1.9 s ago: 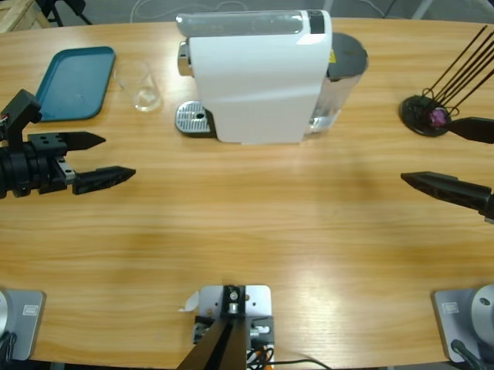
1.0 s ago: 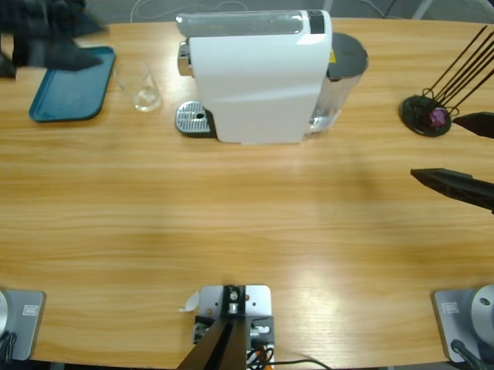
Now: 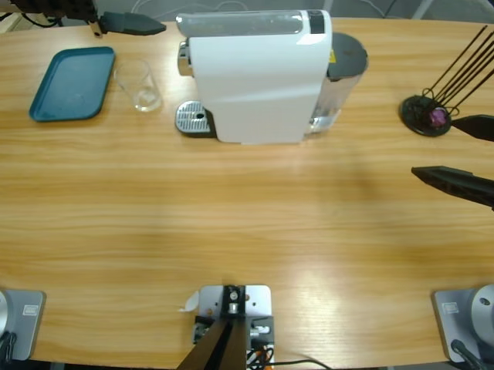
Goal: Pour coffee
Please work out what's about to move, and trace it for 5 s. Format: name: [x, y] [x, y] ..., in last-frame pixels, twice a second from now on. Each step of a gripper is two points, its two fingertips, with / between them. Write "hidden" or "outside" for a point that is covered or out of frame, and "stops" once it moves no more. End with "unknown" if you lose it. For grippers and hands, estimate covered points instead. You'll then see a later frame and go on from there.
silver coffee machine lever: [239, 24] [239, 24] [242, 20] [245, 14] [272, 9] [295, 9] stops
robot's left gripper: [143, 19]/outside [153, 19]/outside [164, 20]/outside outside outside outside outside outside outside outside outside
robot's right gripper: [442, 174]/[474, 130] [442, 174]/[474, 130] [441, 173]/[473, 131] [437, 174]/[468, 133] [435, 174]/[465, 134] [437, 170]/[465, 134] [465, 132]/outside [479, 99]/outside [446, 112]/[474, 120] [430, 115]/[456, 122] [432, 115]/[459, 122]

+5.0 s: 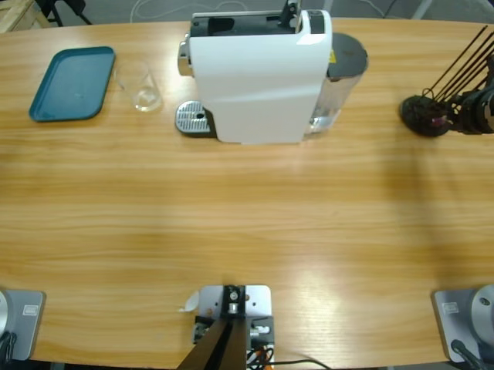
purple coffee capsule: [438, 117] [438, 117] [438, 117] [437, 115] [440, 106] hidden hidden [328, 14] [223, 8] [200, 4] [209, 9]
robot's right gripper: [432, 115]/[459, 122] [433, 120]/[454, 125] [440, 121]/[440, 121] [442, 122]/[442, 122] [447, 114]/[447, 114] outside outside [306, 2]/[306, 2] [163, 18]/[163, 18] outside outside

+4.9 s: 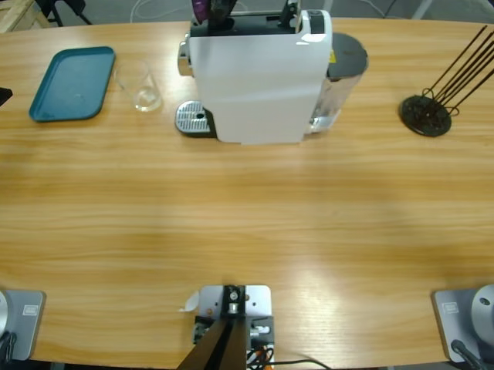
silver coffee machine lever: [295, 9] [295, 9] [295, 9] [295, 9] [295, 9] [295, 9] [291, 10] [279, 11] [257, 12] [241, 16] hidden
robot's right gripper: outside [228, 3]/[228, 3] [235, 30]/outside outside outside outside outside outside outside [207, 7]/[207, 7] [203, 19]/[203, 19]

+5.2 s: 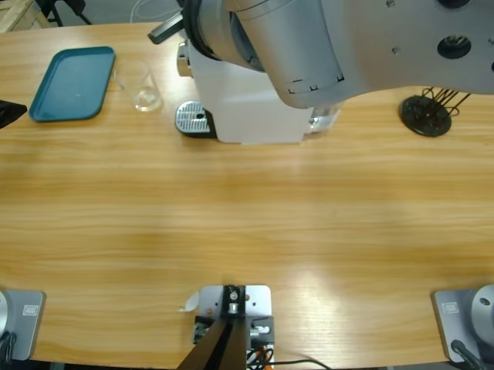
clear glass cup: [139, 86] [139, 86] [139, 86] [139, 86] [139, 86] [139, 86] [142, 88] [146, 89] [154, 88] [173, 91] [183, 92]
robot's left gripper: outside outside [29, 77]/[70, 93] [84, 56]/[122, 67] [105, 57]/[140, 65] [110, 66]/[145, 72] [123, 72]/[137, 75] [132, 76]/[143, 79] [133, 69]/[145, 79] [164, 80]/[175, 88] [165, 69]/[195, 90]
robot's right gripper: [199, 32]/[199, 32] [208, 41]/[233, 24] [355, 104]/[407, 46] [385, 159]/[428, 102] [392, 161]/[435, 108] [395, 157]/[438, 106] [398, 153]/[441, 103] [400, 151]/[441, 101] [414, 146]/[457, 96] [454, 162]/outside [465, 162]/outside

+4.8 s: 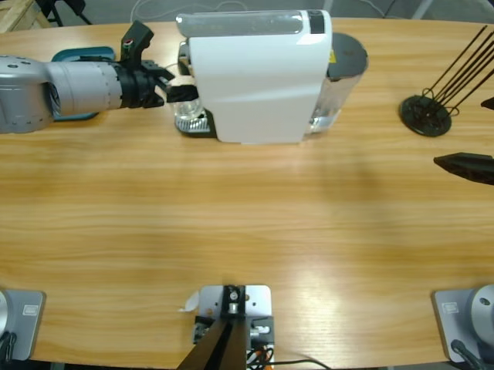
clear glass cup: [183, 91] [184, 94] [185, 97] [185, 101] stops
robot's left gripper: [171, 74]/[186, 85] [165, 73]/[197, 95] [163, 82]/[193, 106] [145, 92]/[175, 119] [17, 96]/[50, 135] outside/[33, 138] [1, 101]/[36, 140] [2, 103]/[36, 142] [2, 104]/[36, 143] stops
robot's right gripper: [464, 162]/outside [468, 162]/outside [470, 166]/outside [475, 165]/outside [447, 124]/[472, 87] [377, 5]/[377, 5] outside outside outside outside [329, 3]/[329, 3]

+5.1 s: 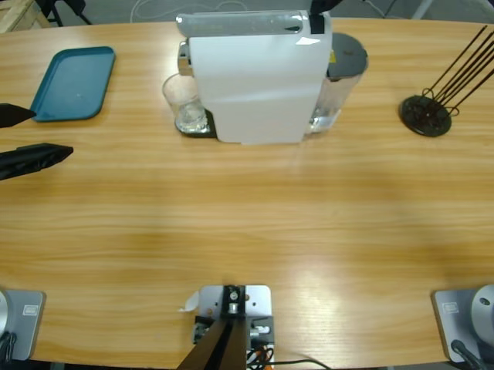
robot's right gripper: [329, 4]/[329, 4] [322, 16]/outside [360, 61]/[400, 28] [374, 2]/[374, 2] outside outside [331, 1]/[331, 1] outside [329, 3]/[329, 3] [327, 5]/[327, 5] [330, 11]/[330, 11]

